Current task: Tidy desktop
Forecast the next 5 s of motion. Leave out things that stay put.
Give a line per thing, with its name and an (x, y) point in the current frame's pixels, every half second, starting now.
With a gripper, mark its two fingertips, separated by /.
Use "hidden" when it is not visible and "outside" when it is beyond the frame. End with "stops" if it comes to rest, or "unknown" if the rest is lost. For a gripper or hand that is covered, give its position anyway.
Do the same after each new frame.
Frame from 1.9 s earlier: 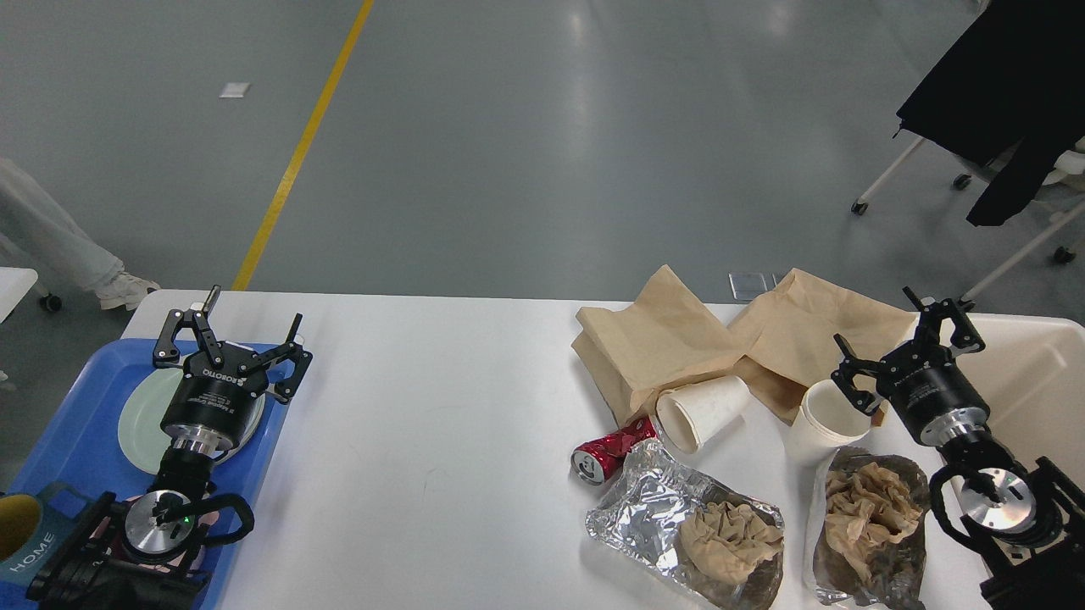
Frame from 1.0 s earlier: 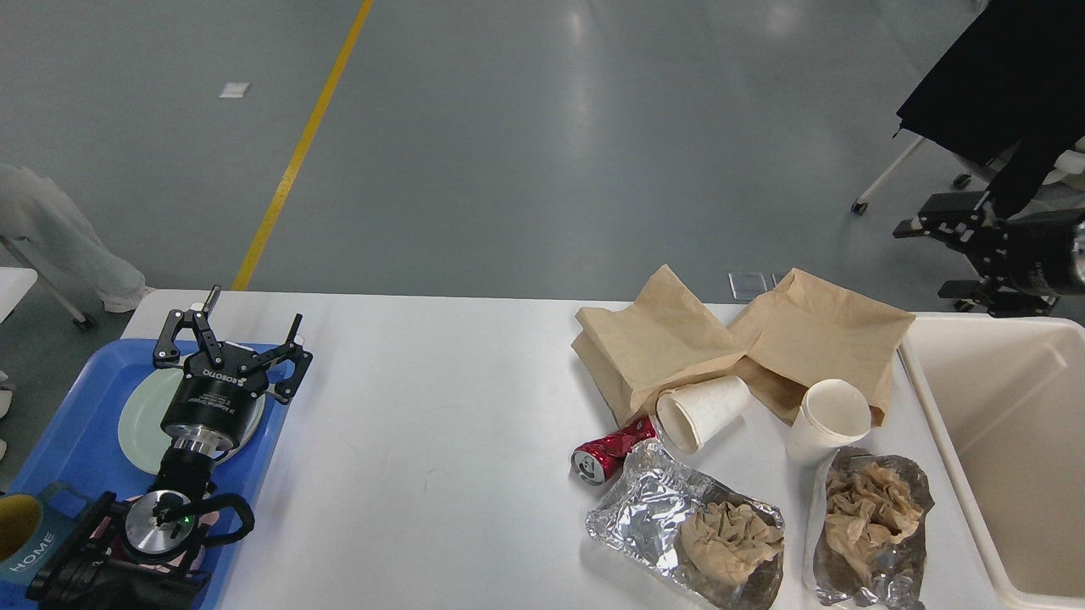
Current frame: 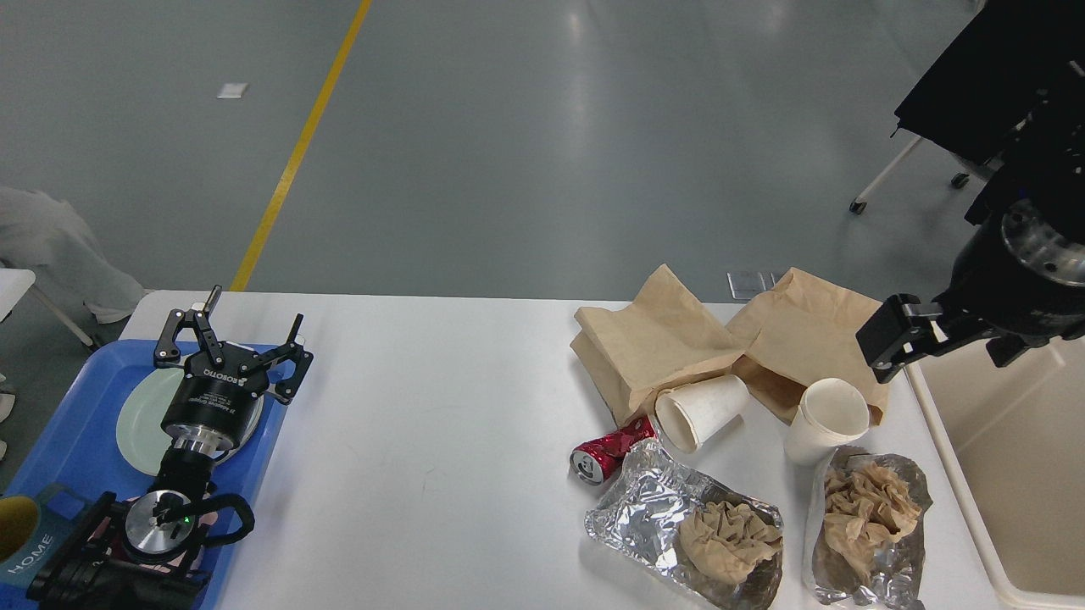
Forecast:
brown paper bag: (654, 346) (654, 346) (654, 346) (654, 346) (653, 347) (651, 352) (648, 357) (630, 337) (726, 300) (893, 268) (1036, 300)
robot's right gripper: (885, 376)/(993, 358) (697, 312)/(779, 299) (642, 318)/(703, 346) (653, 351)/(705, 385) (645, 350)/(680, 383) (657, 371)/(664, 377) (666, 381)/(666, 381) (652, 352)/(652, 352) (699, 286)/(699, 286) (931, 245)/(931, 245) outside

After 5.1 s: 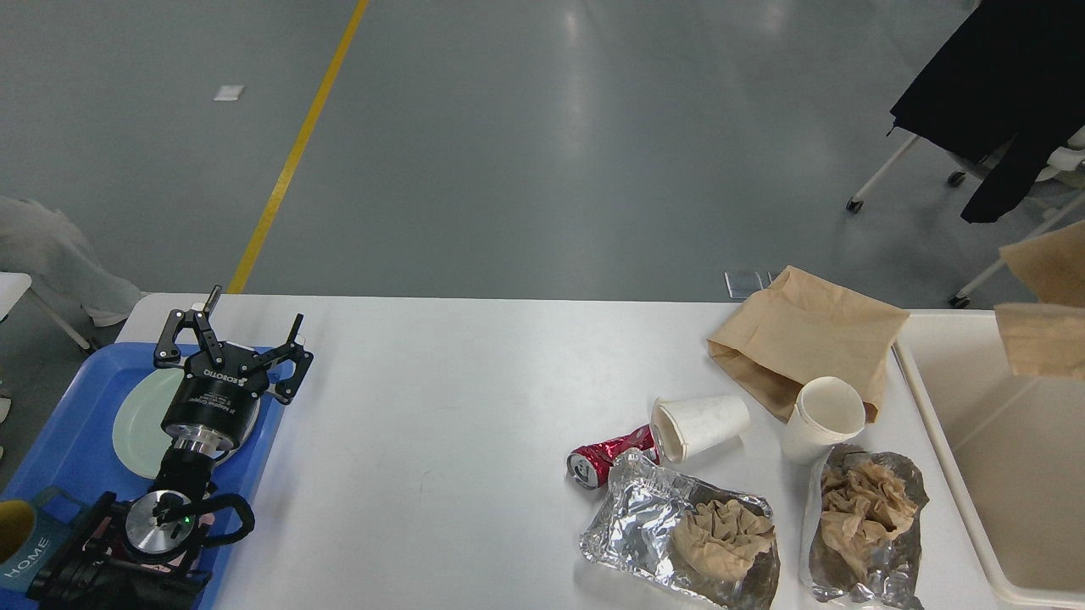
brown paper bag: (1051, 305) (1049, 424) (1022, 485) (1022, 504) (1018, 541) stops
robot's right gripper: outside outside (1054, 508)/(1054, 508) (1023, 528)/outside (1025, 519)/outside (1062, 495)/outside (1043, 386)/outside (887, 339)/(993, 312) (821, 347)/(915, 326) (869, 310)/(944, 339) (846, 350)/(906, 381)

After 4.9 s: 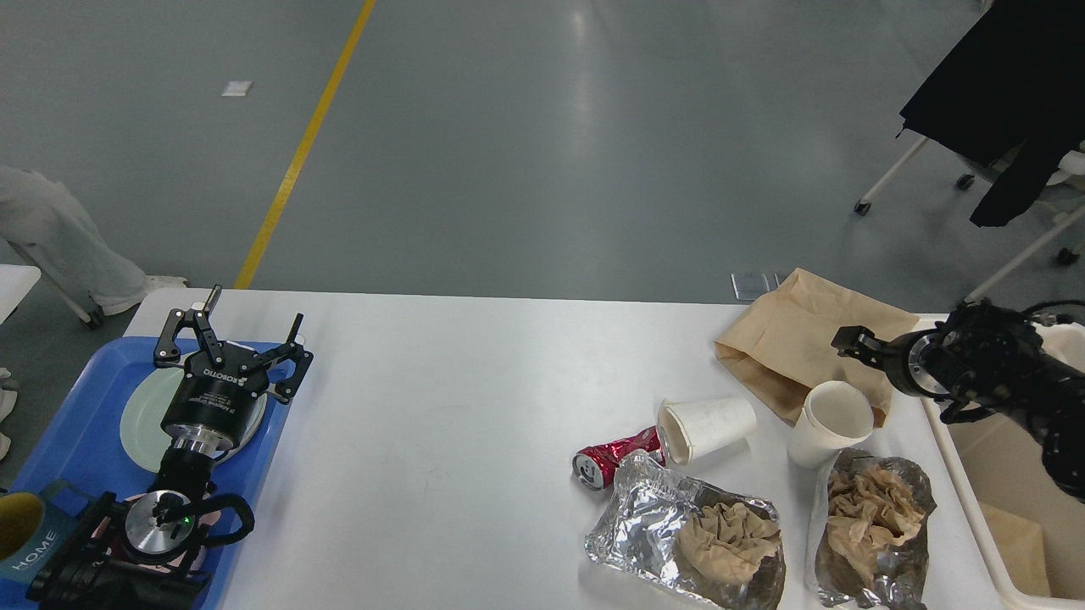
brown paper bag: (814, 342) (814, 342) (826, 348) (830, 346) (852, 320) (957, 340) (1018, 383) (1050, 462) (1029, 492) (1026, 509) (1027, 524)
robot's right gripper: (851, 344)/(911, 376) (839, 362)/(897, 390) (867, 383)/(867, 383) (872, 383)/(872, 383) (897, 332)/(897, 332) (1028, 337)/(1028, 337) outside outside (1073, 515)/(1073, 515) (1009, 514)/outside (1032, 493)/outside

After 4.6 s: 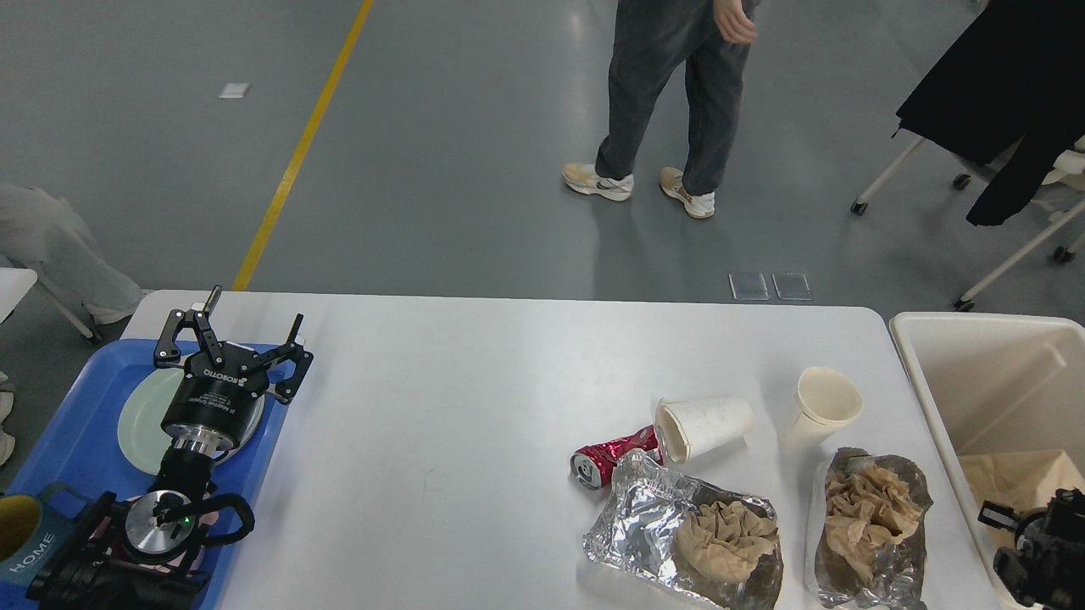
robot's right gripper: (1005, 513)/outside (1039, 494)/outside (1046, 430)/outside (934, 360)/(1039, 346) (795, 348)/(896, 327) (661, 430)/(741, 404) (570, 498)/(639, 478) (575, 583)/(619, 525) outside/(668, 555) (656, 600)/(656, 600) (661, 599)/(661, 599)

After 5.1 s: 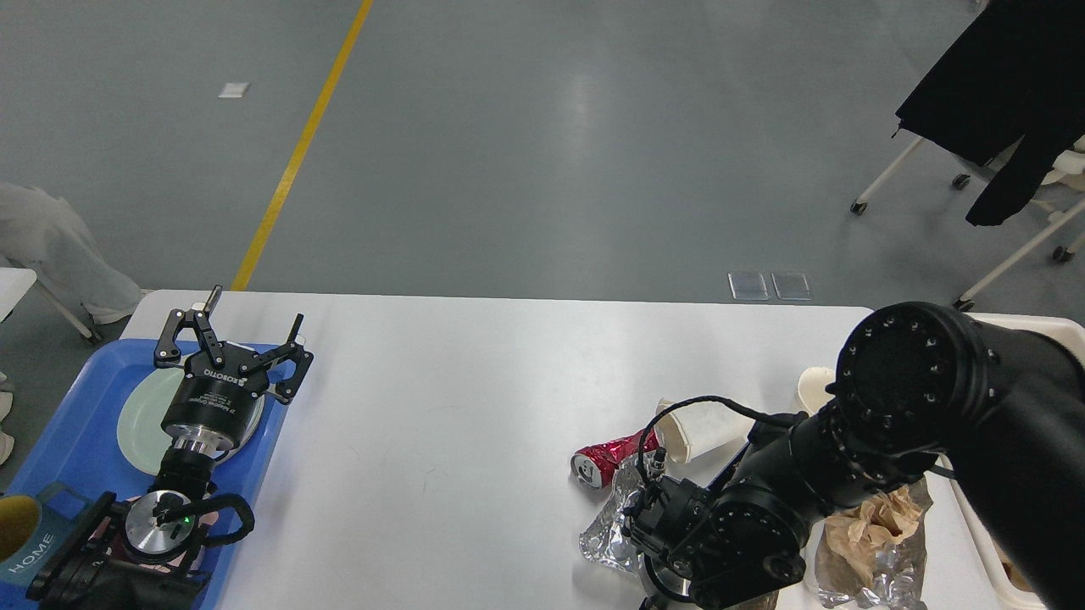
large foil tray with crumpled brown paper: (681, 534) (714, 514) (833, 425) (938, 379) (1055, 384) (1054, 470) (1042, 499) (1019, 513) (1017, 505) hidden hidden
white paper cup: (704, 427) (709, 424) (728, 434) (729, 434) (728, 433) (723, 429) stops
robot's right gripper: (661, 598)/(661, 598) (675, 552)/(675, 552) (734, 439)/(734, 439) (866, 369)/(866, 369) (1006, 370)/(1006, 370) (1011, 452)/(1011, 452) (971, 485)/(1050, 501) (975, 466)/(1055, 481) (996, 448)/(1077, 473) (976, 381)/(1071, 398) (866, 370)/(970, 359)

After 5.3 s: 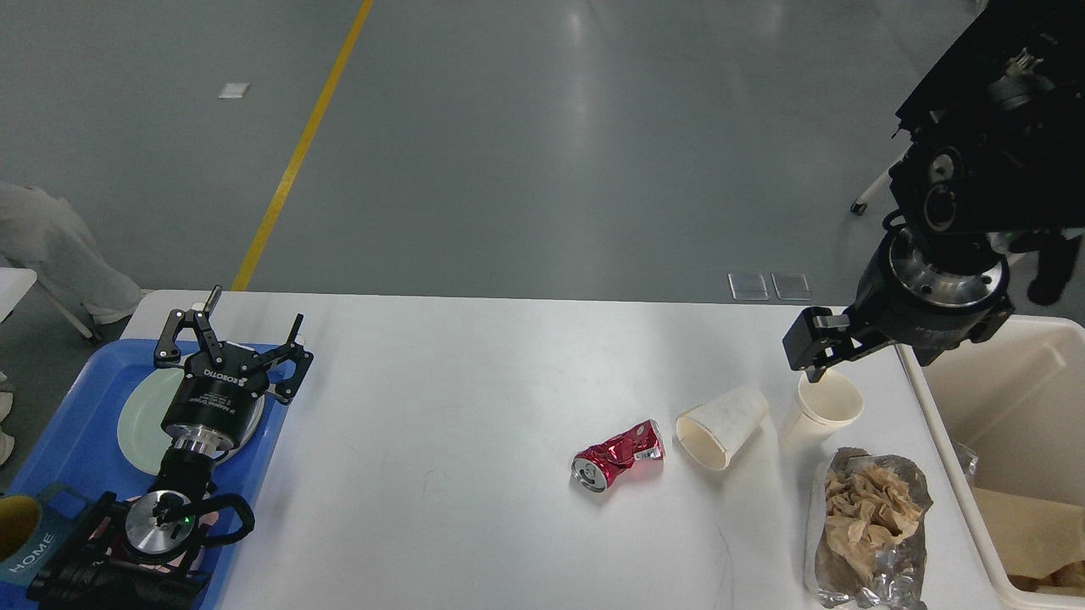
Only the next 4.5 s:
small foil tray with crumpled brown paper: (870, 527) (870, 527) (870, 527) (870, 527) (870, 527) (866, 530) (861, 531) (862, 534) (888, 544) (957, 546)
robot's right gripper: (818, 366)/(919, 348) (740, 393)/(829, 385) (751, 447)/(835, 445) (772, 480)/(849, 488) (780, 500)/(854, 509) (779, 511)/(833, 517) (792, 528)/(810, 530) (798, 536)/(798, 536) (817, 546)/(817, 546) (872, 536)/(872, 536)

